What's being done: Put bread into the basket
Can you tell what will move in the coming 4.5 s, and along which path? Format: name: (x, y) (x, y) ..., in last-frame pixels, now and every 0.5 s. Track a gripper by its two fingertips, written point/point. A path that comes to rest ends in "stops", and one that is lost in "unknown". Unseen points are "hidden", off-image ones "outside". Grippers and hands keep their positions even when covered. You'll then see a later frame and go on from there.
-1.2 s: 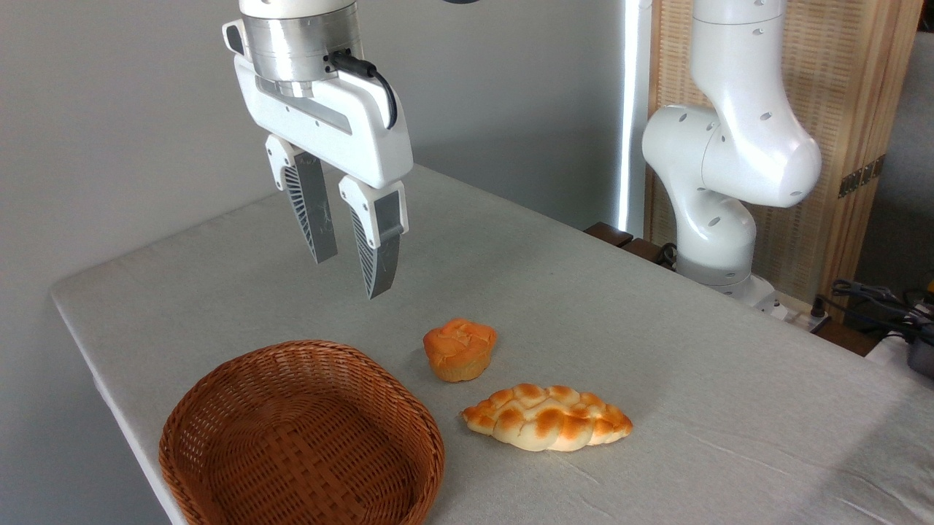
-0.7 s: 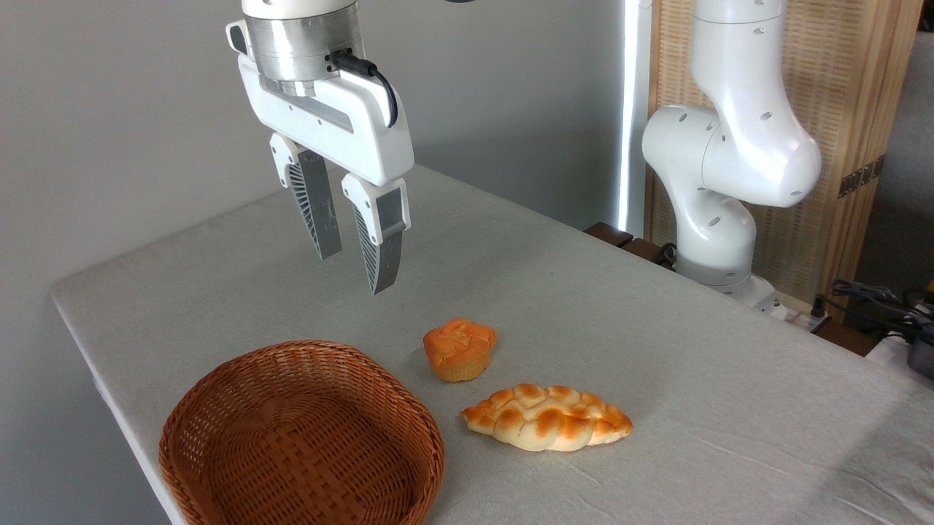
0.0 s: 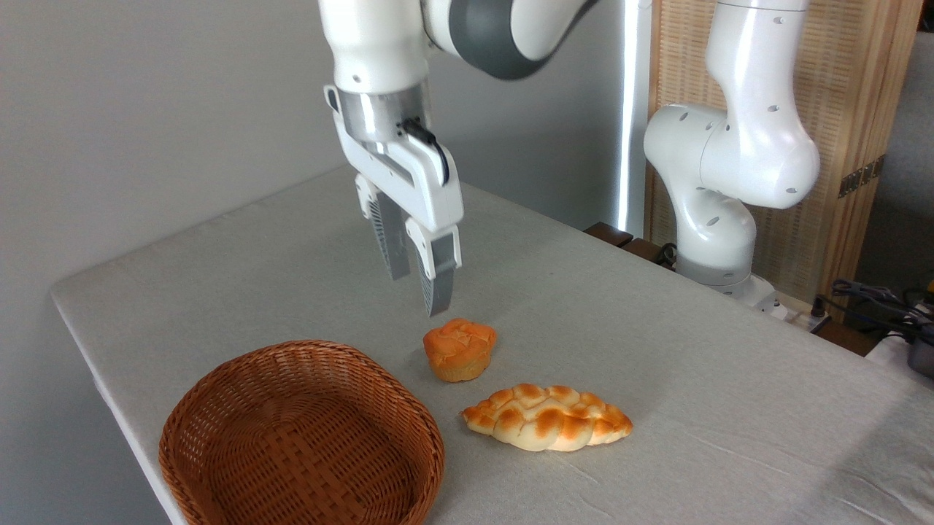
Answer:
orange muffin-shaped bread: (460, 350) (460, 350) (460, 351) (460, 351) (402, 318) (343, 334) (282, 383) (271, 399) (272, 408) (273, 416)
white robot gripper with gray fingers: (400, 277)/(439, 312) (415, 300)/(448, 329) (430, 323)/(457, 346) (445, 346)/(466, 363) (387, 309)/(408, 325) (328, 324)/(349, 340) (269, 374)/(289, 391) (288, 340)/(319, 362) (328, 287)/(371, 313) (359, 244)/(413, 274)

